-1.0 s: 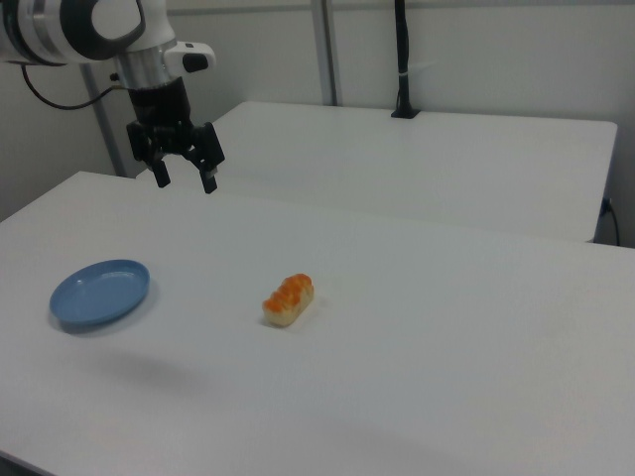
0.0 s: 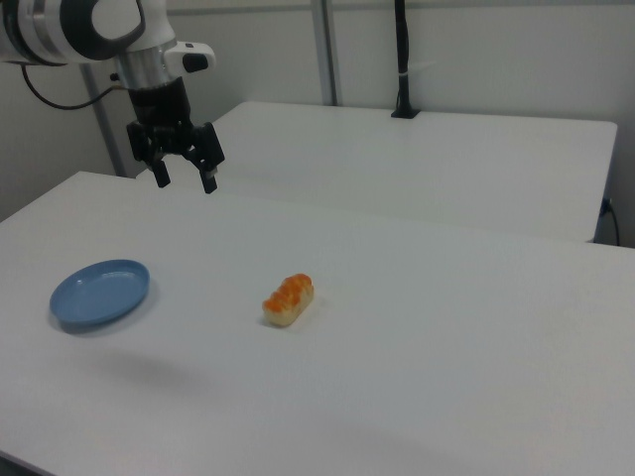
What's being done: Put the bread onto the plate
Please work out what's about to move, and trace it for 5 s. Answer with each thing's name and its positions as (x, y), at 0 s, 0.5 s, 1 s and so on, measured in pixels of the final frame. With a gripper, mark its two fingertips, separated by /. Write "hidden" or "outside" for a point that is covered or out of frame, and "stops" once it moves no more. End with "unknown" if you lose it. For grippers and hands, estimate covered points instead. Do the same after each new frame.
golden bread loaf: (289, 299) (289, 299) (289, 299) (289, 299) (288, 299) (287, 299) (281, 282) (235, 265) (147, 266) (91, 270) (98, 279)
gripper: (212, 191)/(169, 186) (220, 192)/(177, 187) (268, 205)/(227, 199) (289, 250)/(250, 244) (300, 294)/(262, 288) (305, 311)/(277, 306) (301, 304)/(284, 301) (259, 260)/(243, 258) (131, 260)/(117, 258) (105, 283)/(91, 280) (117, 294)/(100, 291)

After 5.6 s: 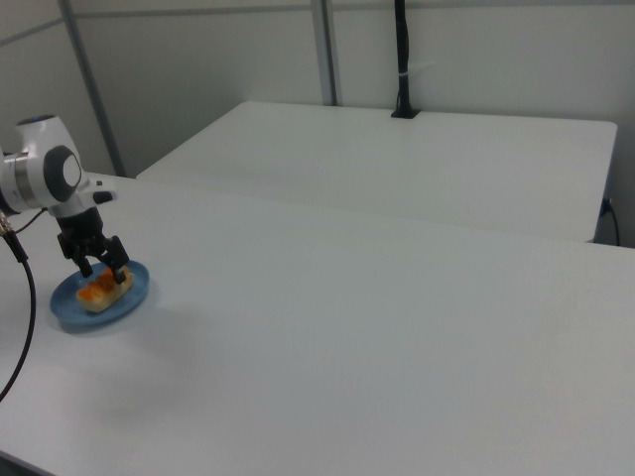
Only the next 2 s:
gripper: (122, 282)/(91, 276) (124, 229)/(92, 227) (153, 180)/(113, 179) (213, 179)/(169, 177) (214, 179)/(170, 176)

